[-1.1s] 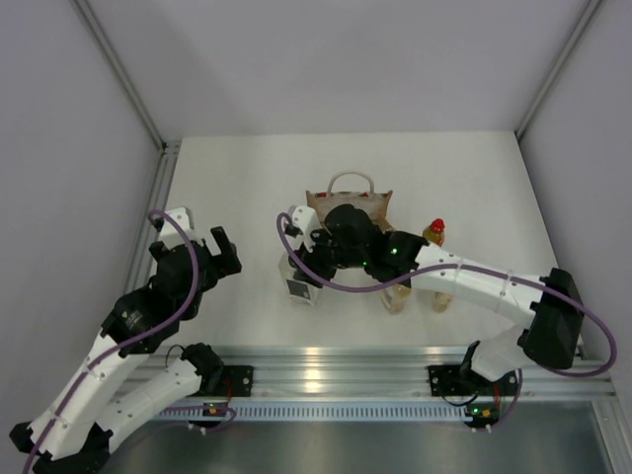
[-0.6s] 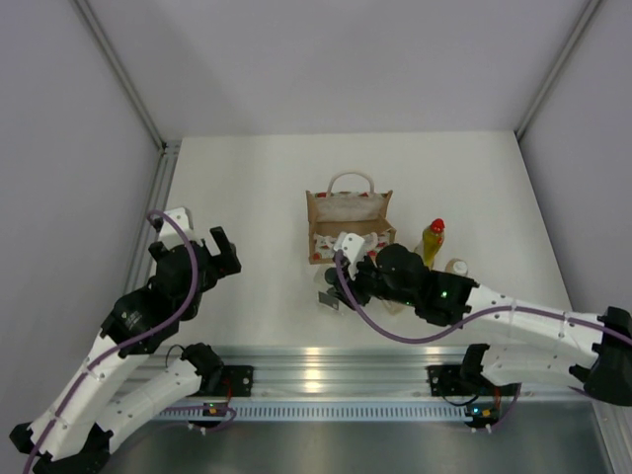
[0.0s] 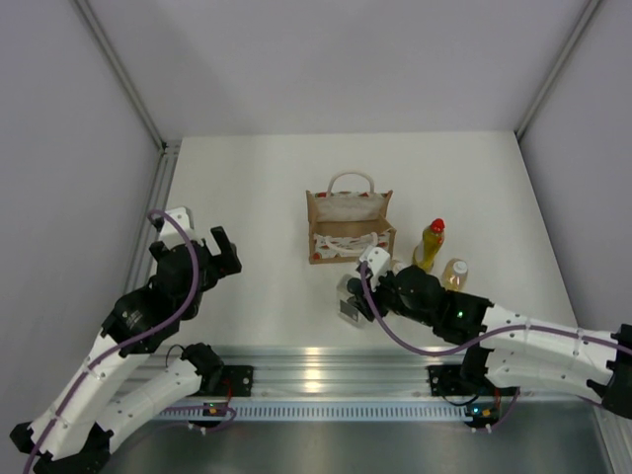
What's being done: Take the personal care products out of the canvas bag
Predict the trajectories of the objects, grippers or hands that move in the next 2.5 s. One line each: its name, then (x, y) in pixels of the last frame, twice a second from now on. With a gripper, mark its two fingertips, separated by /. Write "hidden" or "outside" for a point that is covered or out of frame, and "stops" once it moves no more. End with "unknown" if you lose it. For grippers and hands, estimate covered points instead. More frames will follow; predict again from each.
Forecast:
robot's left gripper: (195, 255)/(233, 246) (196, 255)/(234, 246) (179, 257)/(215, 241) (165, 261)/(202, 243) (176, 260)/(214, 247) (181, 259)/(219, 247)
robot's right gripper: (348, 298)/(357, 285) (344, 296)/(364, 272) (384, 241)/(422, 229) (470, 243)/(515, 247) (491, 249)/(538, 253) (487, 247)/(534, 252)

